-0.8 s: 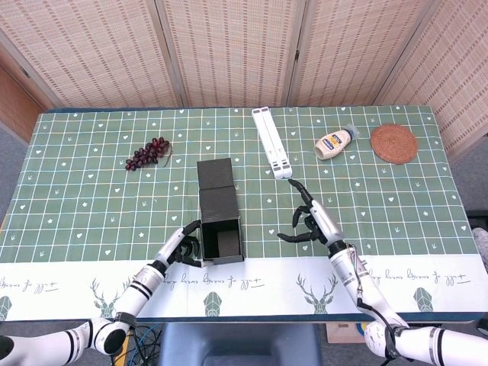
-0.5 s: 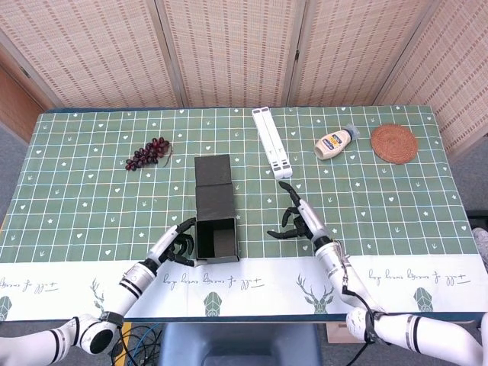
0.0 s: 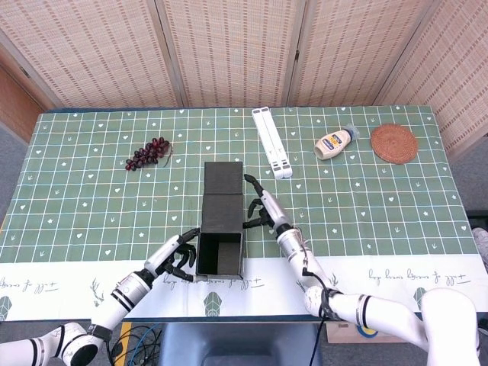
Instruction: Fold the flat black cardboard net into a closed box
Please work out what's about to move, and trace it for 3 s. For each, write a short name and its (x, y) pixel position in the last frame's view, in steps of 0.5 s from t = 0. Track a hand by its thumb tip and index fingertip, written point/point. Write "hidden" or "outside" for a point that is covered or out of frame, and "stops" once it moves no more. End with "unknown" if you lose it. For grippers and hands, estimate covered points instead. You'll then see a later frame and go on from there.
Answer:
black cardboard box: (222, 221) (226, 248) (225, 246) (220, 243) (213, 240) (210, 230) (208, 225)
left hand: (207, 278)/(200, 230) (211, 281)/(207, 233) (208, 267)/(206, 221) (203, 257)/(200, 210) (197, 256)/(191, 204) (185, 259)/(182, 207) (184, 261)/(181, 208)
right hand: (242, 226)/(245, 175) (238, 220)/(225, 169) (221, 237)/(210, 187) (214, 247)/(200, 199) (220, 249)/(200, 206) (223, 241)/(205, 210) (225, 240)/(211, 209)

